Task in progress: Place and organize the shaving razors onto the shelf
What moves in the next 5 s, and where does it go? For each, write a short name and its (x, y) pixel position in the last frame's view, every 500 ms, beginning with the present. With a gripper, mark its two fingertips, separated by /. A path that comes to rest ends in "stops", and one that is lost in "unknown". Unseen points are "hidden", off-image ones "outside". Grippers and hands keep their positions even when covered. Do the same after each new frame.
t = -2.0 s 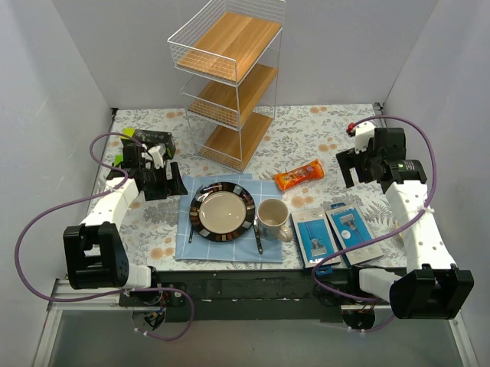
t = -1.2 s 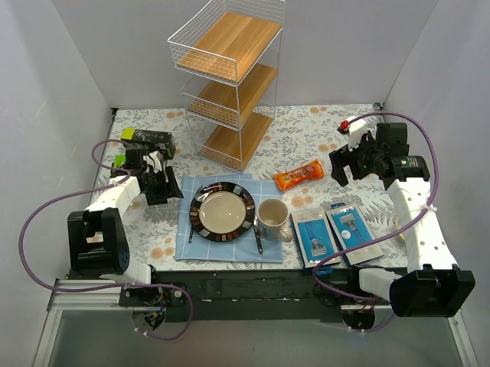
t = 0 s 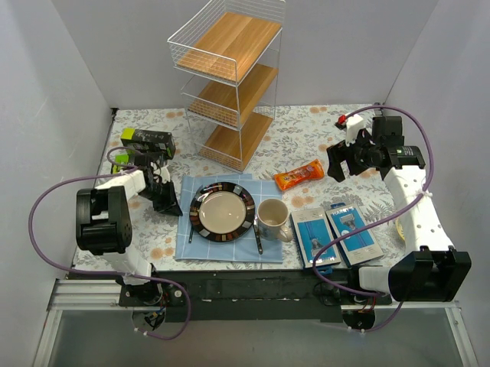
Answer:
blue checked placemat: (229, 219) (224, 221) (207, 225) (181, 224) (157, 225) (134, 227) (128, 227) stops
dark-rimmed plate: (222, 212) (214, 215) (195, 219) (171, 219) (148, 219) (126, 219) (121, 219) stops
beige mug: (273, 219) (266, 218) (247, 218) (218, 221) (191, 223) (163, 227) (157, 228) stops
dark-handled knife: (256, 230) (250, 231) (233, 232) (207, 234) (182, 236) (158, 239) (152, 240) stops
dark-handled fork: (194, 216) (187, 221) (169, 228) (145, 225) (131, 225) hidden hidden hidden hidden hidden (94, 222)
robot's left gripper: (180, 215)/(182, 214) (173, 222)/(174, 222) (152, 229)/(154, 229) (128, 224)/(129, 225) (105, 227)/(106, 227) (85, 222)/(87, 223) (68, 212)/(84, 218) (101, 144)/(123, 154) (207, 124)/(220, 140) (224, 126)/(236, 142) (225, 144)/(236, 160)
robot's right gripper: (328, 173)/(349, 161) (328, 173)/(348, 162) (326, 176)/(345, 164) (325, 181)/(345, 169) (326, 181)/(346, 169) (326, 181)/(346, 169) (326, 181)/(345, 169) (319, 151)/(338, 140) (307, 100)/(321, 93) (285, 74)/(296, 65) (263, 69)/(277, 57)

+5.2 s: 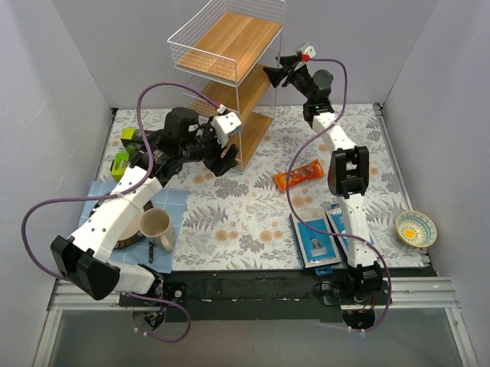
three-tier wire and wood shelf: (230, 89) (229, 89) (220, 92) (216, 94) (239, 91) (261, 89) (282, 86) (303, 83) stops
robot's left gripper: (227, 146)/(238, 162) (215, 147)/(228, 160) (185, 138)/(194, 142) (179, 134)/(181, 134) (190, 122)/(191, 122) (221, 110)/(223, 111) (246, 99)/(248, 99) (239, 103)/(252, 105) (201, 123)/(222, 124) (130, 121)/(152, 115) (128, 135)/(149, 128)
robot's right gripper: (264, 68)/(276, 58) (269, 66)/(275, 60) (268, 69)/(268, 69) (263, 79)/(263, 79) (280, 85)/(280, 85) (317, 90)/(317, 90) (345, 96)/(345, 96) (348, 95)/(357, 92) (343, 136)/(359, 126) (308, 172)/(318, 158) (279, 177)/(287, 159)

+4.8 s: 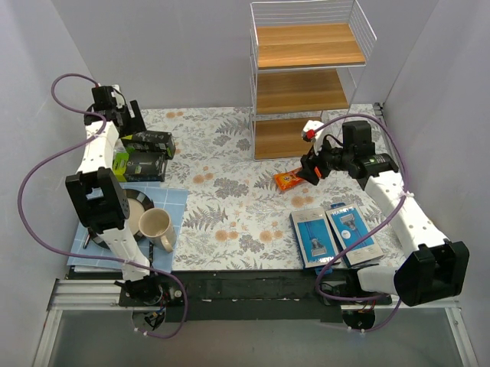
black and green razor box: (149, 142) (149, 142) (149, 142) (151, 138) (166, 136) (194, 159) (212, 184) (217, 192) (217, 192) (220, 192) (230, 194)
robot's left gripper: (122, 136)/(144, 129) (131, 135)/(152, 124) (142, 147)/(159, 131) (149, 144)/(162, 127) (161, 138)/(169, 128) (198, 166)/(205, 158) (208, 205)/(219, 199) (183, 169)/(200, 165) (153, 150)/(167, 142) (141, 151)/(154, 142) (143, 151)/(155, 141)
robot's right gripper: (295, 174)/(304, 159) (270, 175)/(278, 157) (271, 179)/(279, 162) (270, 178)/(278, 162) (268, 176)/(276, 161) (273, 182)/(281, 165) (279, 194)/(286, 177) (264, 184)/(272, 168) (216, 184)/(231, 168) (204, 191)/(223, 178) (218, 192)/(224, 185)

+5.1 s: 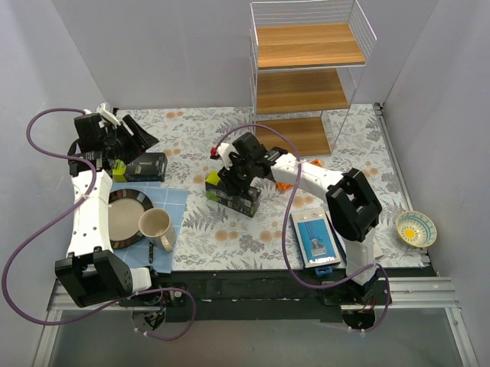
black and green razor box: (233, 194) (257, 202) (260, 193) (261, 196) (258, 199) (257, 198) (255, 192) (253, 187) (254, 187) (260, 182) (267, 171)
robot's left gripper: (145, 149)/(157, 140) (187, 168)/(195, 157) (213, 177)/(220, 170) (234, 194)/(237, 181) (240, 199)/(243, 185) (244, 198)/(247, 189) (243, 197)/(248, 181) (246, 201)/(249, 187) (247, 203)/(249, 195) (257, 187)/(261, 179) (265, 180)/(270, 172)
robot's right gripper: (227, 194)/(232, 186) (259, 210)/(258, 197) (264, 203)/(261, 193) (265, 207)/(262, 198) (264, 207)/(261, 199) (260, 205)/(256, 197) (260, 201)/(257, 193) (257, 194)/(255, 187) (272, 201)/(271, 176) (293, 166)/(309, 152) (300, 164)/(302, 164)

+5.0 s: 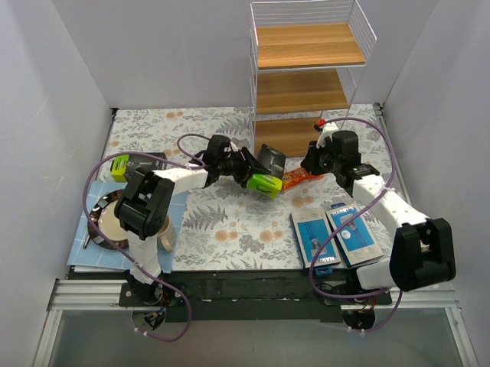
black and green razor box: (267, 171) (273, 172) (273, 166) (272, 164) (271, 162) (271, 159) (272, 159) (272, 163) (270, 167) stops
orange razor packet: (299, 175) (299, 175) (301, 176) (300, 176) (299, 175) (304, 175) (336, 178) (346, 181) stops
robot's left gripper: (265, 181)/(270, 173) (270, 181)/(275, 174) (271, 176)/(276, 168) (269, 170)/(273, 162) (268, 170)/(273, 162) (268, 169)/(273, 162) (268, 168)/(273, 160) (265, 178)/(274, 162) (261, 183)/(271, 166) (256, 189)/(267, 172) (255, 189)/(266, 171)
robot's right gripper: (301, 164)/(303, 163) (289, 169)/(291, 170) (312, 177)/(313, 178) (313, 174)/(318, 176) (295, 172)/(310, 177) (304, 176)/(307, 177) (342, 178)/(346, 179) (324, 162)/(337, 160) (301, 169)/(311, 163) (275, 193)/(275, 193) (277, 197)/(277, 197)

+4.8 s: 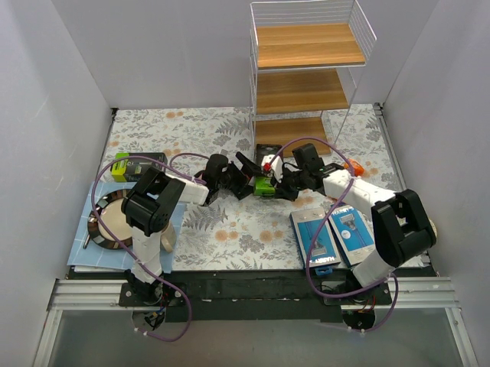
black and green razor box: (269, 171) (269, 162) (269, 153) (268, 145) (268, 138) stops
black and green razor box: (139, 167) (139, 167) (139, 167) (139, 167) (139, 167) (139, 167) (139, 167) (139, 167) (139, 167) (139, 167) (178, 172)
robot's left gripper: (256, 189)/(267, 172) (254, 190)/(265, 172) (254, 190)/(265, 173) (253, 191)/(265, 174) (252, 191)/(265, 174) (248, 192)/(264, 179) (207, 154)/(227, 147) (115, 138)/(140, 129) (106, 156)/(131, 149) (109, 171)/(133, 162) (129, 176)/(151, 166)
robot's right gripper: (274, 196)/(274, 196) (281, 189)/(281, 189) (278, 174)/(278, 174) (281, 165)/(281, 165) (278, 160)/(278, 160) (283, 174)/(290, 165) (289, 184)/(297, 171) (284, 193)/(292, 181) (285, 199)/(293, 187) stops

